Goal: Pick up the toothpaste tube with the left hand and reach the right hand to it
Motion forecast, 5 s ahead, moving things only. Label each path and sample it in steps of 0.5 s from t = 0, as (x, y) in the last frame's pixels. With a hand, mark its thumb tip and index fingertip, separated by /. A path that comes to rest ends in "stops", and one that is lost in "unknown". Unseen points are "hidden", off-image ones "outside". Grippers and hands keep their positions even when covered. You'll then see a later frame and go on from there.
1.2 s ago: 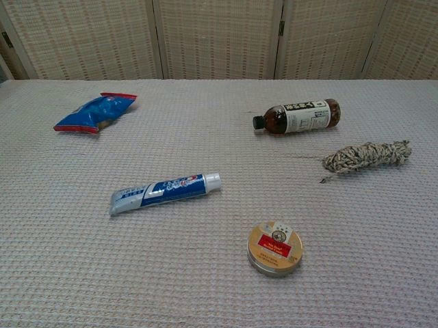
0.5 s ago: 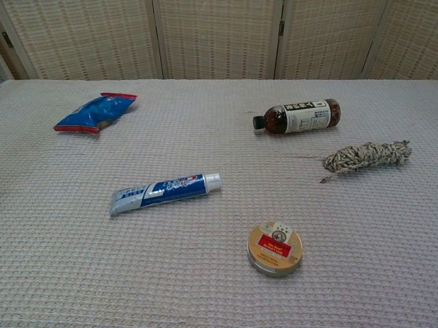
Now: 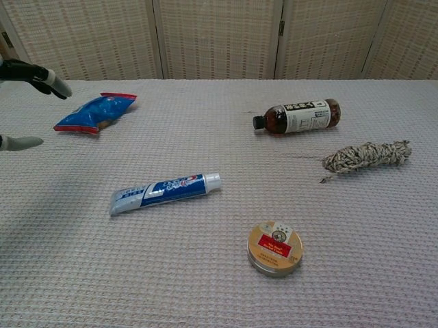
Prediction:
blue and white toothpaste tube: (165, 191) (165, 191) (165, 191) (163, 189) (163, 188) (162, 172) (164, 146) (180, 105) (183, 82) (181, 78) (180, 80)
left robot hand: (42, 141)/(70, 95) (123, 194)/(159, 136) (144, 208)/(172, 158) (142, 199)/(168, 161) (151, 197)/(164, 173) (153, 181)/(159, 162) (155, 158)/(157, 138) (166, 120)/(169, 95) (168, 98)/(171, 70) (164, 95)/(168, 67) (164, 97)/(168, 69)
right robot hand: outside outside outside outside outside outside outside (397, 74)/(356, 3) (304, 66)/(279, 0) (274, 61)/(253, 0) (259, 63)/(236, 0)

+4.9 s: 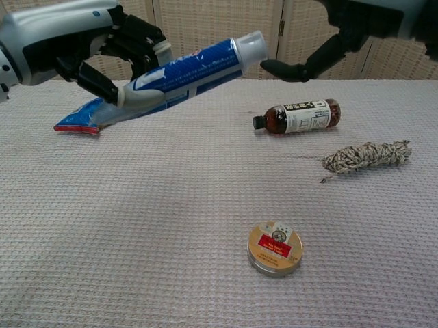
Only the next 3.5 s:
blue and white toothpaste tube: (180, 80) (179, 81) (176, 88) (172, 100) (169, 104) (137, 137) (146, 172) (142, 181)
left robot hand: (164, 96)/(168, 69) (164, 100)/(168, 71) (160, 110)/(163, 79) (155, 120)/(159, 90) (153, 122)/(157, 93) (126, 150)/(131, 128) (133, 174)/(147, 159) (108, 159)/(132, 126)
right robot hand: (261, 64)/(238, 0) (250, 59)/(229, 0) (251, 50)/(231, 0) (250, 40)/(231, 0) (242, 44)/(224, 0) (338, 44)/(322, 0) (391, 66)/(373, 0) (437, 89)/(408, 10)

